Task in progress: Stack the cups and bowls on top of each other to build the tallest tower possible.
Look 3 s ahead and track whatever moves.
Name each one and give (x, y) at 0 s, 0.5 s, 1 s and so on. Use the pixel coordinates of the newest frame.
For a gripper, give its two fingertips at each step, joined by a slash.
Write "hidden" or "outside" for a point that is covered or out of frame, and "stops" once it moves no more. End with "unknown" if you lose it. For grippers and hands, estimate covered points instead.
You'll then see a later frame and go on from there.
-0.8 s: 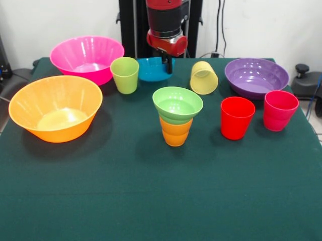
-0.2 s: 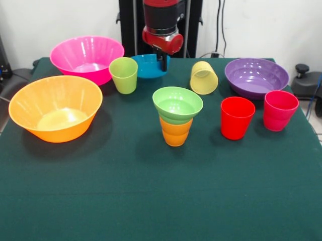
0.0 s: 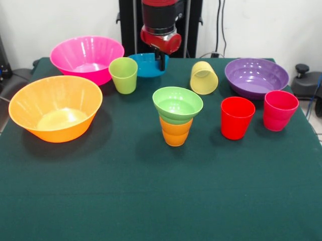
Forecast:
blue bowl: (148, 65) (146, 63) (147, 60) (151, 58) (153, 58) (157, 57) (160, 55)
gripper: (160, 70)/(160, 70) (158, 68)/(158, 68) (161, 65)/(161, 65) (168, 61)/(168, 61) (169, 62)/(169, 62) (174, 61)/(174, 61) (177, 60)/(177, 60)

